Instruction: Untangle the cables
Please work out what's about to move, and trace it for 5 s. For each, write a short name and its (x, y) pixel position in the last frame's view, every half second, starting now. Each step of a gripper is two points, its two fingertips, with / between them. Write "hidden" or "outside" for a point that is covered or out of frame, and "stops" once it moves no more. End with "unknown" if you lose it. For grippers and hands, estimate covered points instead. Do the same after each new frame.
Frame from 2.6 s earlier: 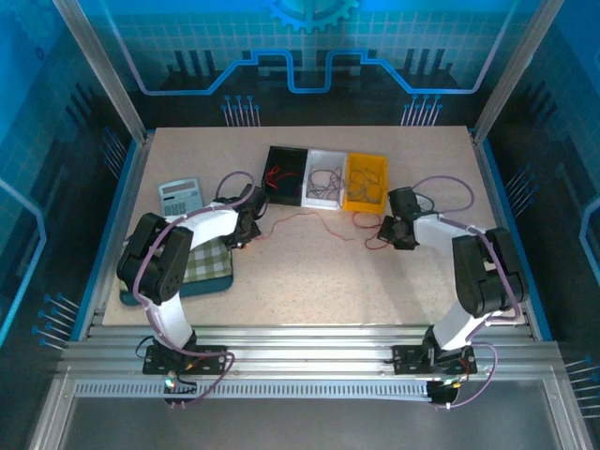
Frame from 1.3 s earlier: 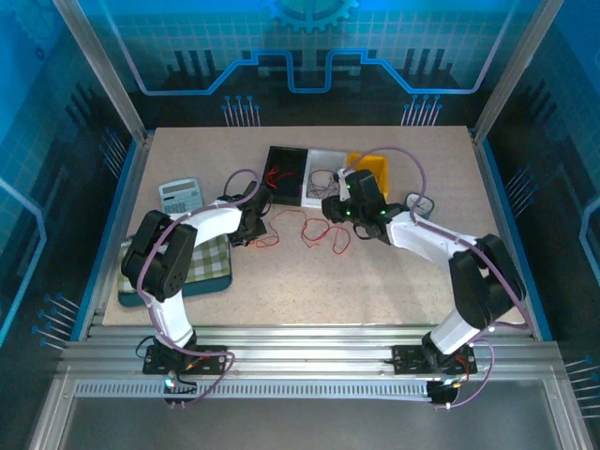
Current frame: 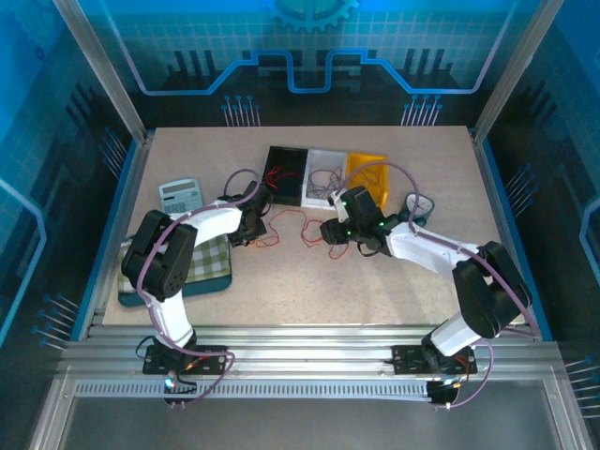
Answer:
red cable: (326, 234) (326, 234) (326, 234) (326, 235) (328, 224) (300, 186) (280, 170) stops
red cable: (262, 240) (262, 240) (262, 240) (262, 240) (262, 240) (262, 240) (262, 240) (262, 240) (269, 237) (273, 233) (274, 234)
robot's left gripper: (245, 236)/(246, 235) (246, 235)/(247, 235) (246, 235)/(247, 235) (246, 235)/(247, 235) (246, 235)/(247, 235) (246, 235)/(247, 235) (245, 235)/(246, 235) (245, 235)/(246, 235) (261, 233)/(264, 232) (256, 229)/(266, 225) (260, 230)/(270, 226)
robot's right gripper: (325, 229)/(338, 225) (327, 238)/(340, 234) (321, 235)/(334, 232) (326, 235)/(331, 233) (338, 230)/(338, 230) (302, 176)/(303, 176) (279, 158)/(281, 158) (293, 154)/(304, 153) (293, 220)/(305, 215) (294, 239)/(308, 232) (290, 239)/(302, 232)

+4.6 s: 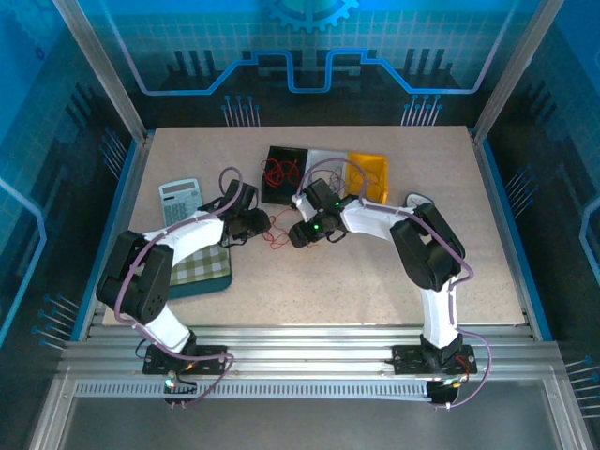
red cable: (274, 233) (274, 234) (273, 234) (274, 223) (278, 196) (282, 169) stops
robot's left gripper: (254, 228)/(264, 224) (261, 230)/(271, 226) (271, 229)/(277, 228) (260, 215)/(261, 215) (272, 171)/(272, 171) (271, 162)/(291, 156) (262, 213)/(288, 211) (272, 238)/(302, 240) (277, 238)/(305, 244) stops
robot's right gripper: (294, 240)/(307, 233) (290, 239)/(303, 232) (291, 240)/(304, 233) (293, 238)/(306, 232) (296, 237)/(309, 232) (309, 239)/(323, 234) (321, 229)/(335, 228) (326, 220)/(340, 219) stops

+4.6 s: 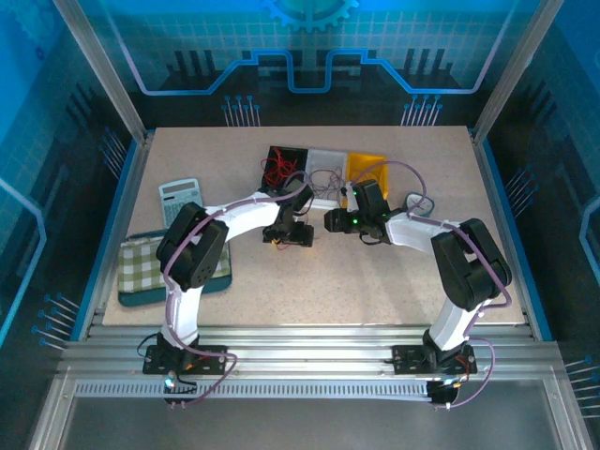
thin red cable: (292, 230) (293, 230) (294, 230) (294, 232) (294, 233) (295, 233) (299, 230) (288, 206) (281, 175) stops
robot's left gripper: (276, 241)/(303, 244) (278, 240)/(304, 243) (280, 240)/(306, 242) (281, 240)/(307, 242) (281, 240)/(306, 245) (290, 241)/(297, 242) (290, 241)/(290, 241) (275, 194)/(275, 194) (270, 140)/(270, 140) (282, 147)/(282, 147) (291, 168)/(291, 168)
robot's right gripper: (328, 221)/(342, 220) (327, 221)/(342, 220) (327, 240)/(341, 236) (321, 252)/(334, 245) (320, 252)/(332, 245) (323, 243)/(336, 238) (328, 241)/(341, 236) (332, 239)/(346, 235) stops

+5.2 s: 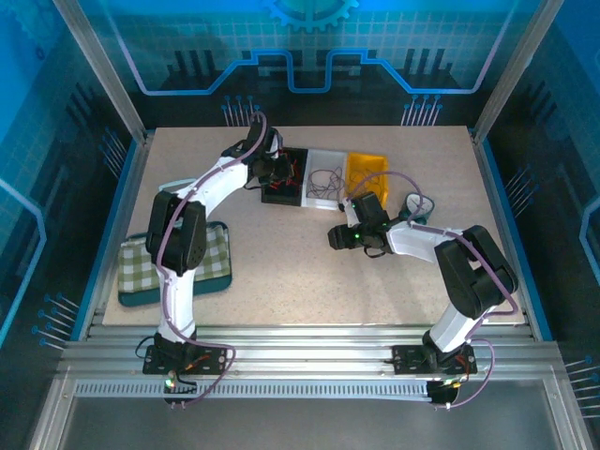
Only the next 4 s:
robot's left gripper: (288, 174)/(289, 173) (298, 175)/(298, 175) (290, 174)/(302, 169) (270, 164)/(285, 159) (210, 194)/(239, 182) (189, 207)/(219, 194) (188, 214)/(219, 202) (182, 221)/(213, 212) (180, 213)/(212, 206)
robot's right gripper: (332, 238)/(346, 235) (335, 236)/(349, 233) (335, 236)/(349, 233) (346, 231)/(361, 229) (416, 201)/(445, 213) (387, 211)/(417, 208) stops

